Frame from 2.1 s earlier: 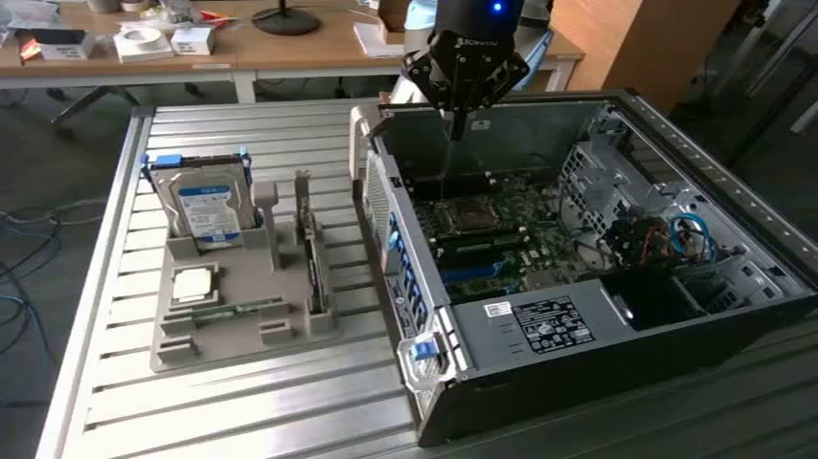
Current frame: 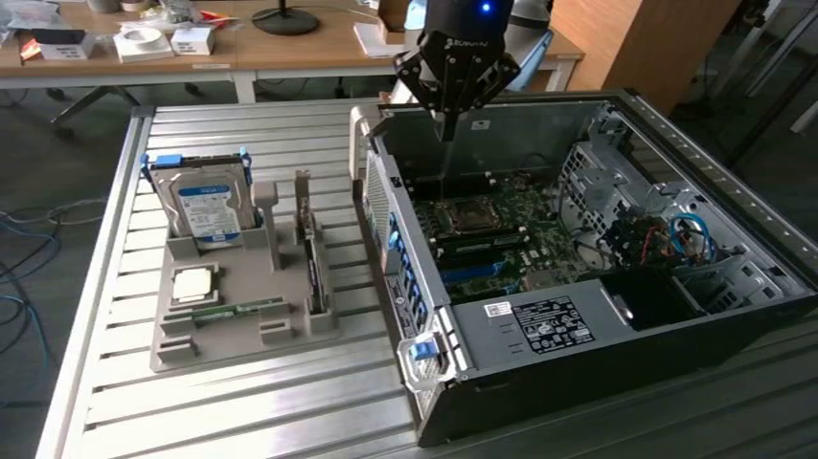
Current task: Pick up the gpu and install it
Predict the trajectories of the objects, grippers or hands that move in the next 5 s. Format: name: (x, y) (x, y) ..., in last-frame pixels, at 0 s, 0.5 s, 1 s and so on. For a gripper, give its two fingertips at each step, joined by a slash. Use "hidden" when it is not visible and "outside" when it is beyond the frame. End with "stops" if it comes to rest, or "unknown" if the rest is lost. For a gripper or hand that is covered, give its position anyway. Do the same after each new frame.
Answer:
gripper: (445, 137)/(444, 137) (442, 137)/(441, 137) (440, 137)/(439, 137) (437, 138)/(437, 138) (434, 138)/(434, 138) (429, 139)/(428, 139) (423, 140)/(422, 140) (417, 141)/(416, 141) (412, 141)/(411, 141) (406, 142)/(406, 142) (401, 143)/(400, 143)

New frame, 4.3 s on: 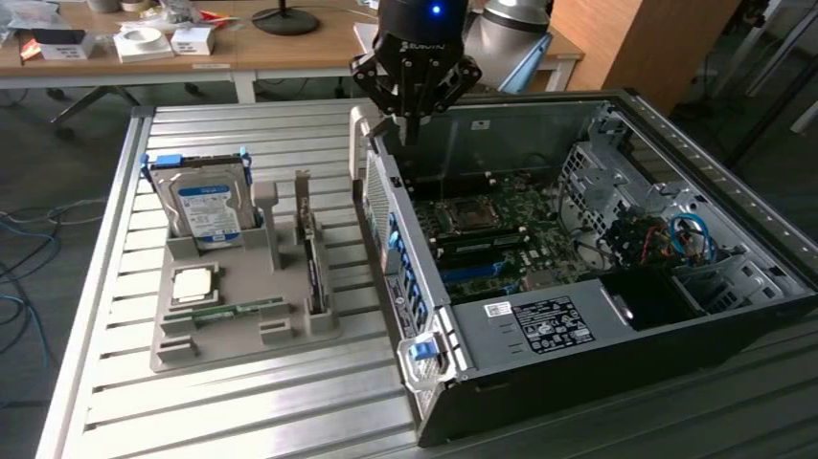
gripper: (409, 142)/(408, 142) (403, 143)/(402, 143) (398, 143)/(397, 143) (392, 144)/(391, 144) (385, 145)/(385, 145) (378, 146)/(378, 146) (371, 147)/(371, 147) (364, 148)/(363, 148) (356, 149)/(356, 149) (348, 150)/(348, 150) (341, 152)/(340, 152)

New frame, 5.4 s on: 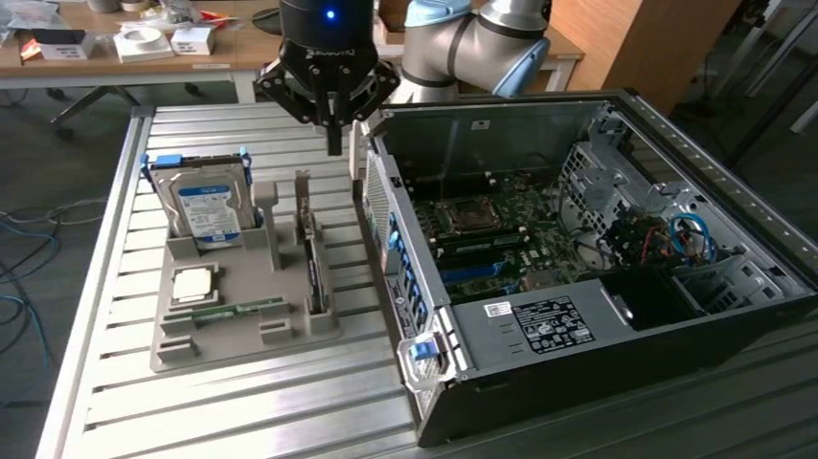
gripper: (335, 153)/(334, 153) (328, 154)/(327, 154) (320, 155)/(319, 155) (314, 156)/(313, 156) (310, 157)/(310, 157) (310, 157)/(310, 157) (311, 161)/(310, 161) (311, 165)/(311, 165) (311, 169)/(311, 169) (312, 173)/(311, 174) (310, 177)/(309, 177)

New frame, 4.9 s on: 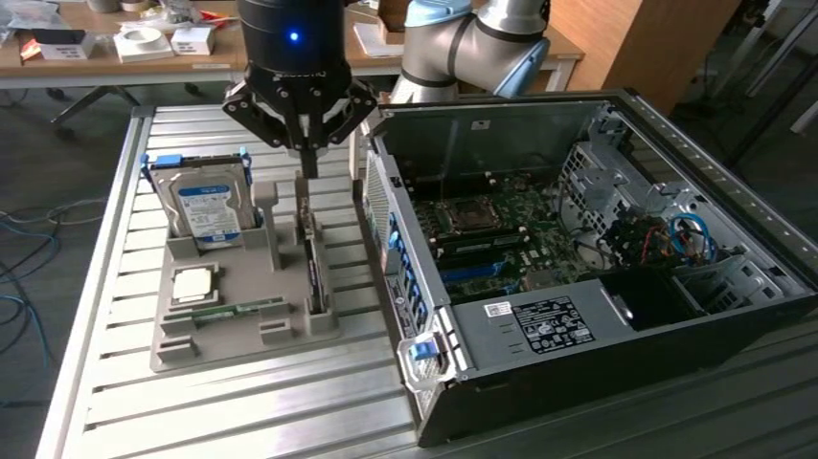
gripper: (311, 176)/(310, 176) (306, 177)/(305, 177) (305, 177)/(305, 178) (305, 177)/(305, 178) (305, 177)/(305, 178) (312, 177)/(298, 178) (318, 176)/(291, 178) stops

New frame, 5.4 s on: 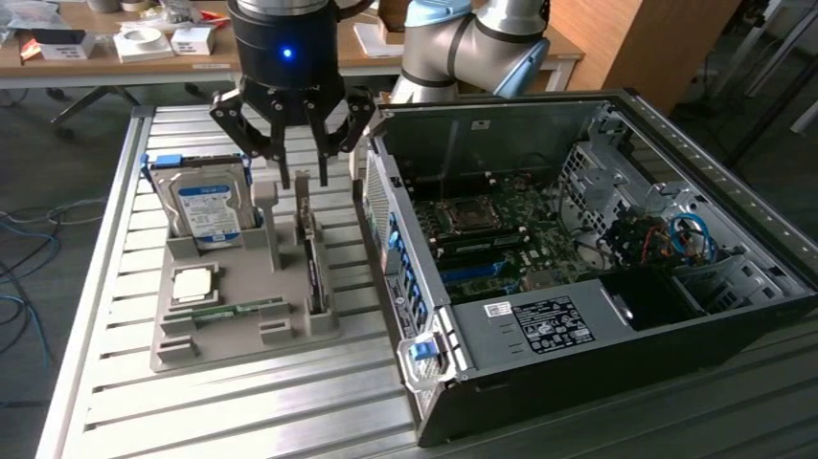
gripper: (322, 183)/(289, 186) (322, 187)/(289, 190) (323, 190)/(290, 193) (323, 194)/(290, 197) (323, 197)/(291, 200) (324, 202)/(292, 205) (324, 207)/(292, 210) (324, 212)/(293, 215) (325, 217)/(294, 220) stops

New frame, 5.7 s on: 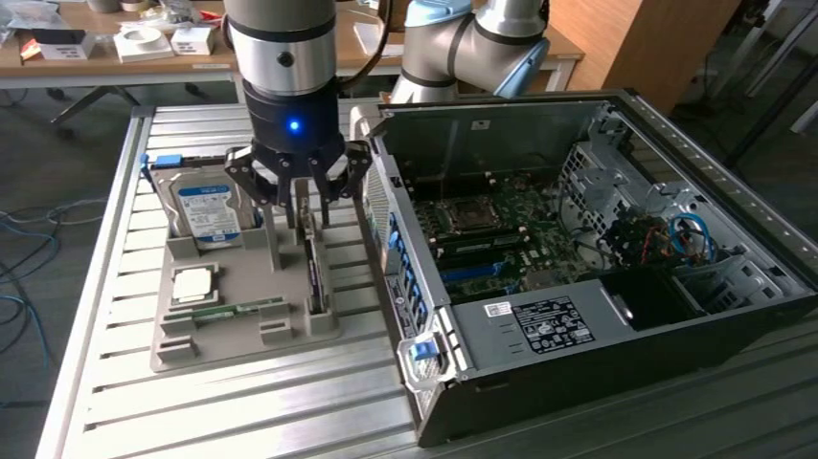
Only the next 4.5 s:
gripper: (325, 223)/(295, 226) (325, 224)/(295, 226) (325, 225)/(295, 228) (327, 225)/(297, 228) (327, 228)/(297, 231) (327, 234)/(298, 237) (328, 238)/(299, 241) (328, 243)/(299, 246) stops

